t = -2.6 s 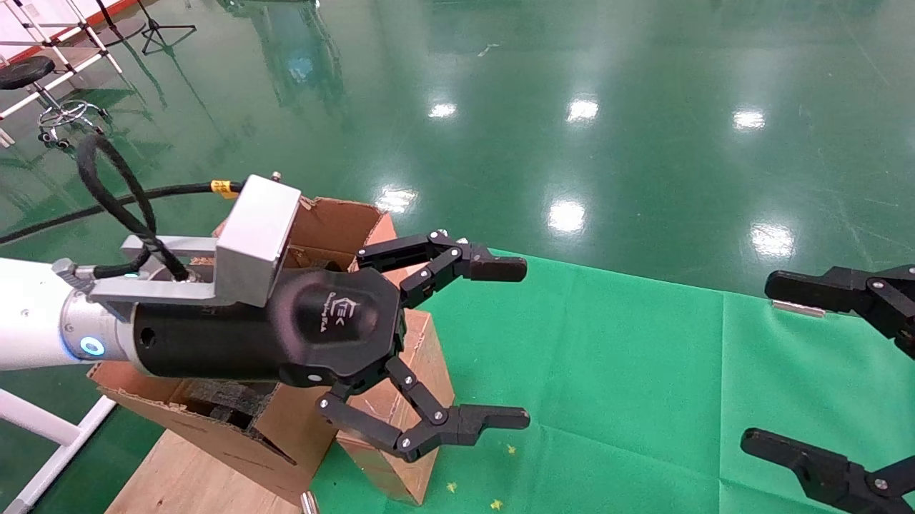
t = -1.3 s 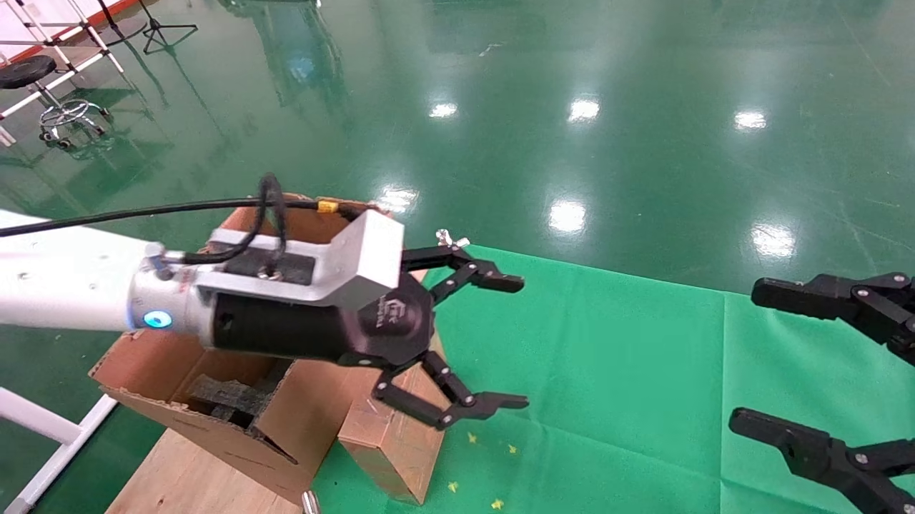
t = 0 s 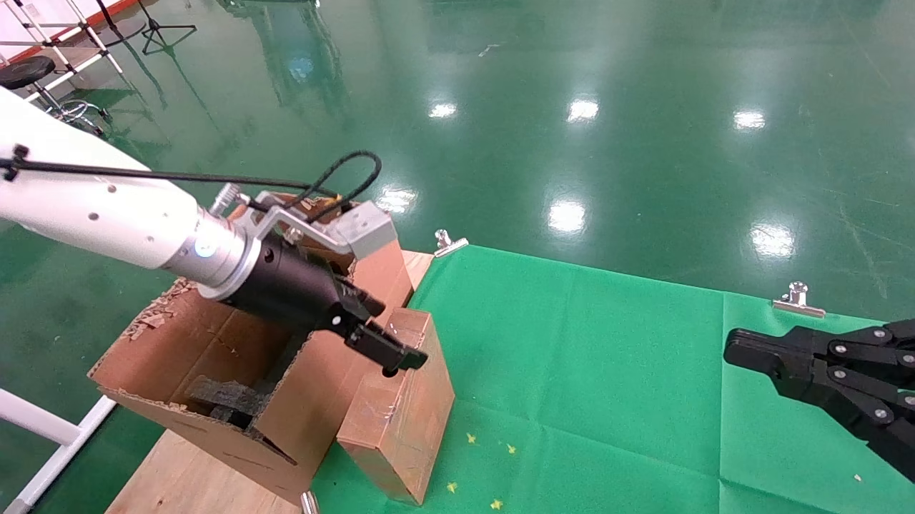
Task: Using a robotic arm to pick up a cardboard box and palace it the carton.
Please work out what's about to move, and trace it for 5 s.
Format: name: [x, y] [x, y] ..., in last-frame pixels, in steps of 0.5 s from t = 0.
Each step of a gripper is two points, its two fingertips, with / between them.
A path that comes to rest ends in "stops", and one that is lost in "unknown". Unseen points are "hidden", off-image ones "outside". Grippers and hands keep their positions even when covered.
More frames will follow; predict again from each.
small brown cardboard box: [397, 405] [397, 405] [396, 405] [393, 407] [389, 379] [360, 252] [223, 211] [212, 279] [214, 300] [223, 319] [229, 333]
robot's left gripper: [424, 360]/[396, 315] [423, 389]/[397, 341] [418, 394]/[394, 345] [420, 390]/[399, 347] [426, 357]/[412, 331] [360, 172]/[350, 157] [243, 182]/[232, 171] [222, 242]/[212, 233] [213, 250]/[201, 242] [221, 284]/[210, 277] [236, 313]/[226, 307]
robot's right gripper: [882, 412]/[884, 402] [882, 411]/[883, 402] [883, 412]/[884, 401] [884, 431]/[890, 385] [900, 476]/[913, 358] outside outside stops

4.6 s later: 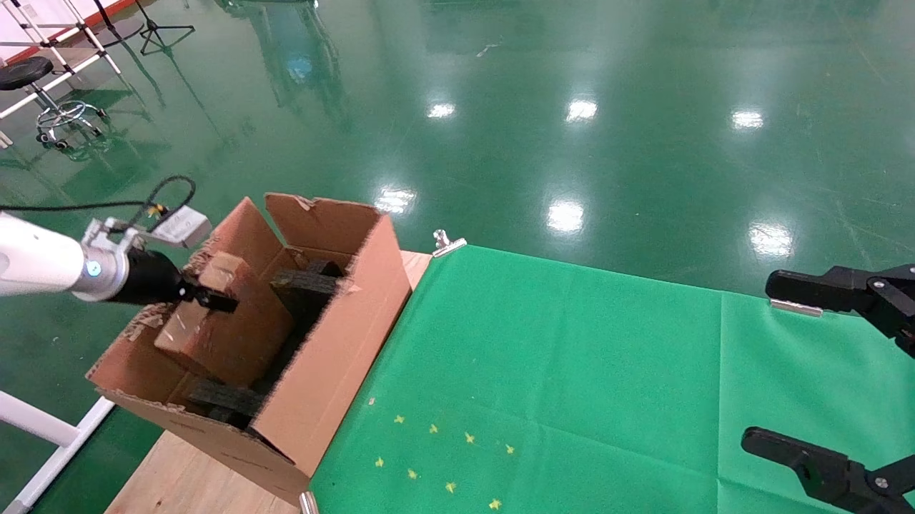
small brown cardboard box: [224, 323] [230, 336] [235, 337] [263, 354] [282, 366] [282, 366] [282, 366] [282, 366] [282, 366] hidden hidden
robot's left gripper: [225, 292]/[214, 285] [238, 314]/[228, 308] [242, 311]/[231, 305] [252, 260]/[231, 247] [280, 211]/[251, 182] [306, 212]/[275, 178] [375, 216]/[348, 176] [438, 242]/[417, 187] [490, 309]/[478, 224] [512, 422]/[515, 287] [511, 419]/[515, 286]

